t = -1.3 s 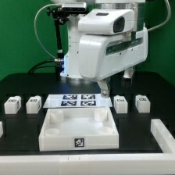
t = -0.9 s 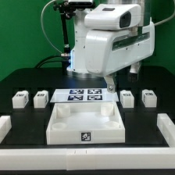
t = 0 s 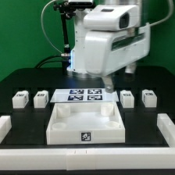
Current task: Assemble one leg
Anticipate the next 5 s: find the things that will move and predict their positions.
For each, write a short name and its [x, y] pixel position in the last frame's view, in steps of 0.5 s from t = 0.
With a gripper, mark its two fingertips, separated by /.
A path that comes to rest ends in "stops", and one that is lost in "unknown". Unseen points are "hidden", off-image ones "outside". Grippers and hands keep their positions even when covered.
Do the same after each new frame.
white square tabletop: [86, 122] [87, 124] [89, 126] [91, 127] [98, 130] [124, 133] [130, 133] stops
gripper: [113, 91]/[128, 82] [84, 101]/[83, 92] [83, 116]/[81, 107] [82, 112]/[81, 111] [86, 113]/[86, 112] [119, 118]/[119, 117] [119, 119]/[118, 116] [120, 124]/[116, 112] [120, 124]/[117, 112] [132, 97]/[145, 88] [142, 91]/[164, 86]

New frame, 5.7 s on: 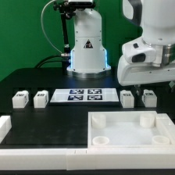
white table leg with tags: [149, 98] [150, 98] [150, 98] [150, 94] [148, 84] [147, 74] [147, 80] [148, 77] [151, 86] [162, 110] [163, 119]
gripper: [143, 95]/[166, 92] [142, 93]/[165, 90] [143, 97]/[165, 94] [147, 98]/[160, 96] [149, 98]/[159, 97] [143, 71]/[154, 69] [142, 77]/[154, 74] [140, 68]/[154, 66] [139, 74]/[154, 72] [153, 103]/[168, 101] [154, 110]/[168, 107]

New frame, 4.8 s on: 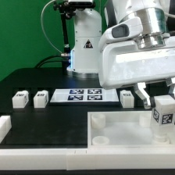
white table leg with tags: [163, 117] [163, 120] stops
gripper: [154, 106]/[169, 104] [152, 112]/[171, 109] [145, 113]/outside [146, 111]/outside [153, 116]/outside [145, 119]/outside [153, 115]/[170, 114] [158, 113]/[172, 117] [160, 112]/[171, 117] [146, 113]/outside [149, 118]/outside

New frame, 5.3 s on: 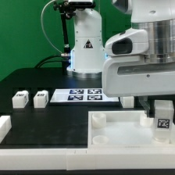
gripper: [155, 117]/[173, 116] [154, 114]/[168, 117] [162, 113]/[170, 117] [150, 110]/outside [139, 117]/outside [151, 115]/[171, 115] [151, 113]/[165, 116] [156, 111]/[163, 114] [149, 109]/outside [149, 112]/outside [157, 114]/outside

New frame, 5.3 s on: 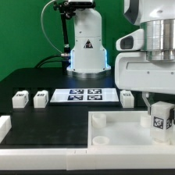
gripper: [157, 115]/[172, 118] [160, 116]/[167, 119] [148, 116]/outside [148, 118]/outside [156, 117]/[173, 118] [160, 118]/[167, 124] [160, 118]/[167, 125] [147, 121]/outside [151, 117]/outside [156, 117]/[172, 121] [156, 117]/[160, 122]

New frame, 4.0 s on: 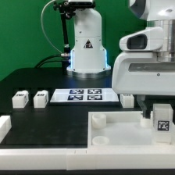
gripper: [151, 117]/outside [156, 117]/[172, 121] [156, 117]/[160, 122] [153, 116]/[171, 125] [144, 117]/outside [148, 120]/outside [153, 120]/[166, 124] [151, 119]/[159, 124] [147, 117]/[163, 126] [142, 117]/[165, 127] [146, 117]/outside

